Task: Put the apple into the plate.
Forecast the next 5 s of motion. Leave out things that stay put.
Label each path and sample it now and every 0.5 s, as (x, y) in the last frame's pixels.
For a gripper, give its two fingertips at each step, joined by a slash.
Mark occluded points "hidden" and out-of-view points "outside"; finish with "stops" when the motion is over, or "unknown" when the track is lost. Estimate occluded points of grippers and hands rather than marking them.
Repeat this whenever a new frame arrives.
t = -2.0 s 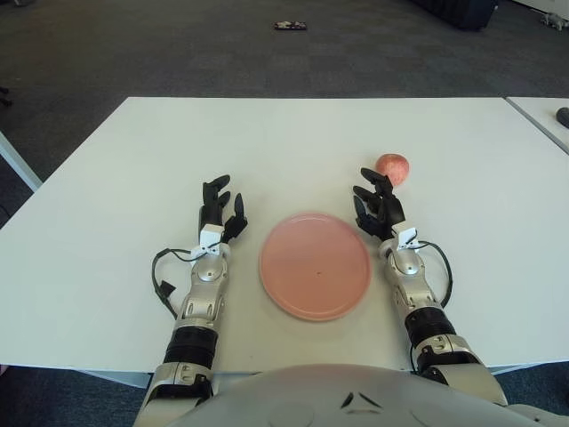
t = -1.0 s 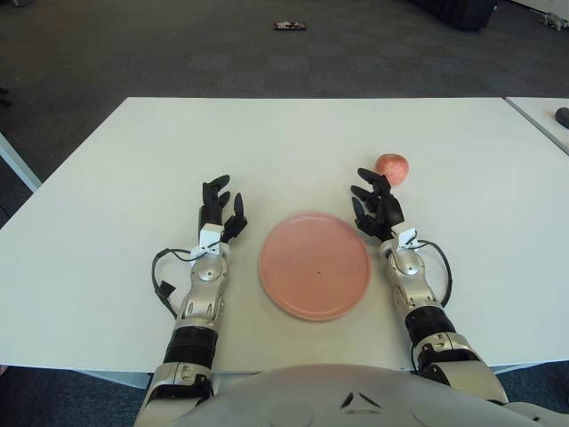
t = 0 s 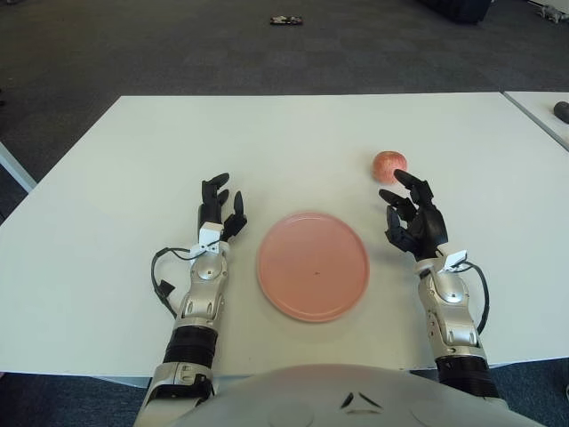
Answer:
right gripper: (389, 206)/(396, 171) (419, 172)/(438, 117) (438, 117)/(473, 57) (431, 53)/(488, 0) (395, 72)/(457, 0) (378, 80)/(423, 9) (372, 108)/(407, 50) (375, 143)/(397, 99) (374, 151)/(394, 113) (374, 155)/(394, 120) (375, 159)/(394, 127)

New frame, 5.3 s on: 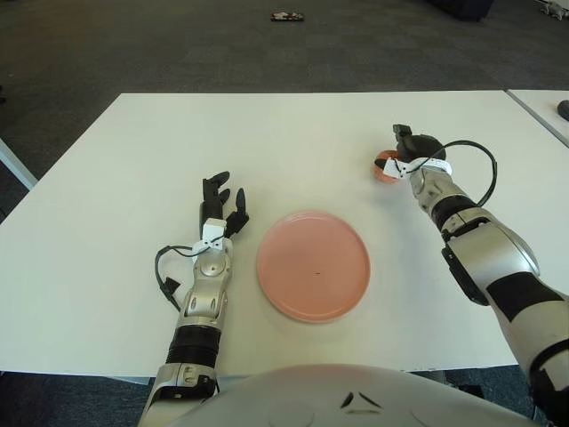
red apple: (391, 169) (390, 168) (389, 166) (388, 165) (387, 165) (389, 167) (391, 169) (393, 170) (393, 169) (390, 165) (384, 143)
left gripper: (241, 189)/(229, 173) (240, 189)/(227, 174) (239, 190)/(226, 175) (238, 191)/(225, 175) (238, 193)/(224, 176) (236, 193)/(222, 177) stops
right gripper: (375, 162)/(394, 131) (371, 168)/(388, 136) (367, 174)/(383, 141) (363, 180)/(377, 147) (364, 181)/(378, 147) (370, 183)/(380, 148) (377, 185)/(382, 149) (378, 186)/(383, 149) (378, 185)/(382, 149) (377, 183)/(378, 145) (368, 162)/(374, 120)

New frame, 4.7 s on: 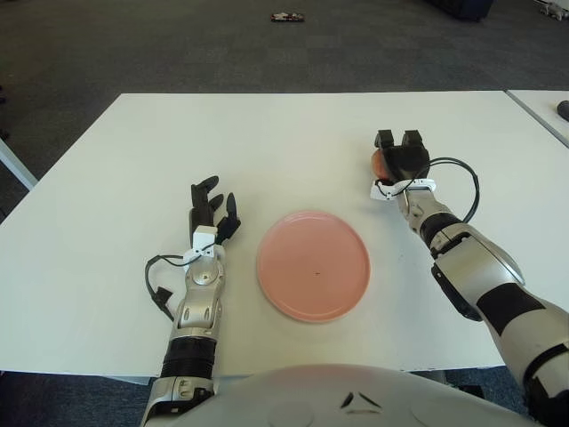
red apple: (389, 164) (380, 129) (373, 98) (366, 100) (346, 139) (334, 179) (328, 208) (323, 233) (324, 245) (326, 249) (327, 249)
right gripper: (376, 182)/(376, 143) (363, 148)/(373, 105) (352, 121)/(370, 70) (345, 124)/(368, 70) (333, 167)/(344, 109) (326, 210)/(326, 152) (328, 241)/(314, 182) (333, 268)/(303, 209) (338, 280)/(300, 225) (340, 283)/(301, 233) (341, 284)/(302, 236)

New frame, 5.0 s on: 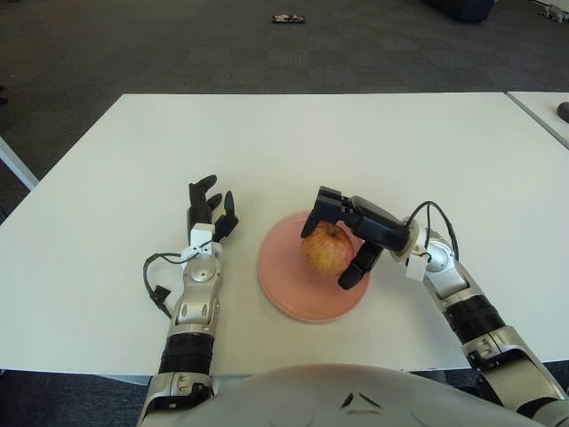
red apple: (327, 249) (322, 245) (302, 247) (279, 245) (277, 265) (282, 271) (277, 259) (276, 251) (289, 263) (287, 259) (286, 254)
right gripper: (341, 284)/(302, 236) (332, 282)/(299, 229) (330, 273)/(291, 214) (330, 265)/(288, 199) (330, 258)/(289, 187) (342, 217)/(310, 147) (383, 174)/(380, 102) (377, 176)/(371, 111) stops

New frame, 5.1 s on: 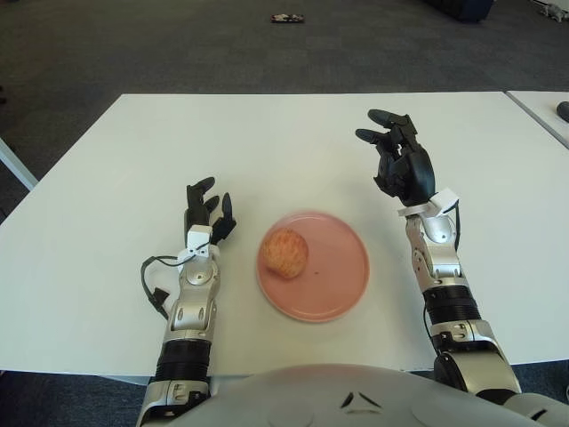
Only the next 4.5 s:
red apple: (285, 254) (282, 257) (278, 260) (275, 259) (276, 254) (278, 254) (273, 259) (274, 262) (275, 260) (275, 258)
right gripper: (376, 178)/(369, 113) (375, 176)/(370, 131) (373, 174)/(370, 149) (374, 174)/(371, 160) (376, 175)/(373, 162) (379, 177)/(375, 164) (380, 182)/(376, 168) (378, 186)/(377, 172) (376, 186)/(376, 176) (375, 187)/(375, 180)

